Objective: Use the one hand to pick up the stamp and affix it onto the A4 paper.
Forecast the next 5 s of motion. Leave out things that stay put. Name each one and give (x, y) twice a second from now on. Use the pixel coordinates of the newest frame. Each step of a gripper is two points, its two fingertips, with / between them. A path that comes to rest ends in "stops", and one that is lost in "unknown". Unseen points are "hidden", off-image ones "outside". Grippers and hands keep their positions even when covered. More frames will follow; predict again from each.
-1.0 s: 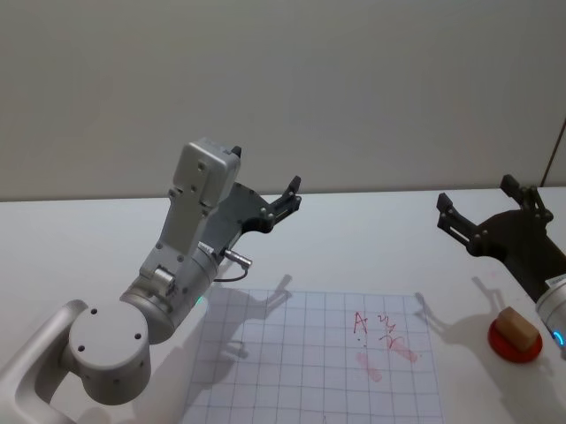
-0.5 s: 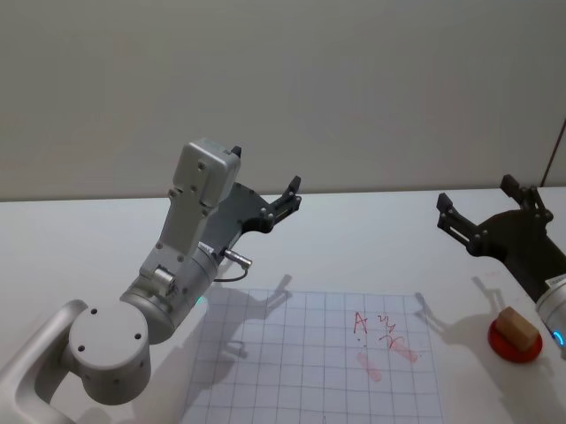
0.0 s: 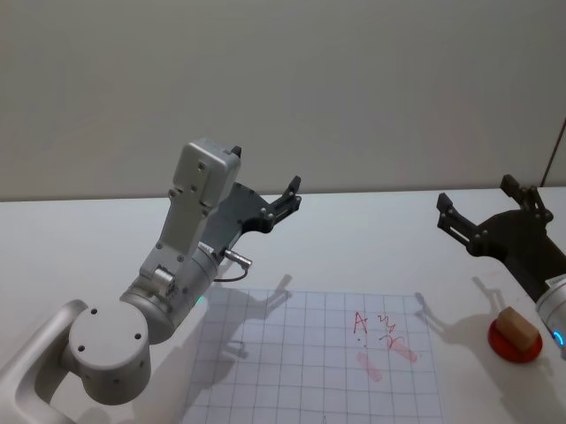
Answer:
wooden block stamp: (517, 329) (517, 329) (517, 329) (517, 329) (517, 329) (517, 329) (518, 328) (519, 326) (503, 307) (459, 277) (418, 281)
robot's right gripper: (442, 202)/(501, 184) (440, 219)/(499, 200) (451, 272)/(508, 249) (475, 308)/(533, 284) (489, 327)/(547, 303) (496, 337)/(554, 315) (507, 335)/(541, 322) (518, 333)/(532, 328) (510, 320)/(523, 314) (463, 277)/(477, 271) (417, 291)/(429, 283)

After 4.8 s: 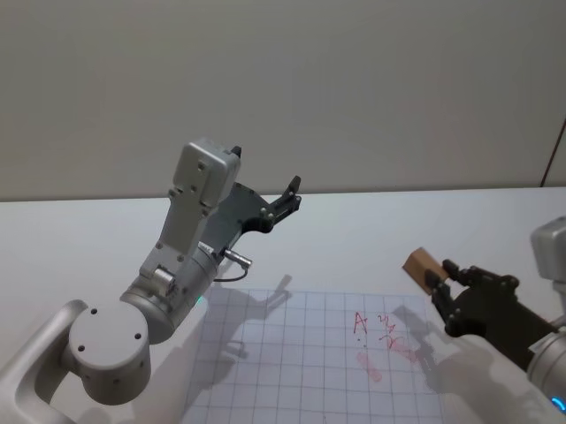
wooden block stamp: (425, 270) (408, 297) (390, 324) (389, 291) (433, 240) (507, 286) (517, 303) (526, 320) (533, 331) stops
gridded A4 paper: (313, 361) (310, 357) (307, 353) (301, 350) stops
robot's right gripper: (431, 278)/(444, 271) (405, 317)/(416, 309) (392, 338)/(402, 330) (390, 305)/(401, 298) (434, 254)/(446, 248) (504, 298)/(517, 292) (531, 332)/(544, 325) (531, 338)/(544, 332) (524, 342)/(548, 330) (512, 350)/(560, 324) (510, 351)/(563, 324)

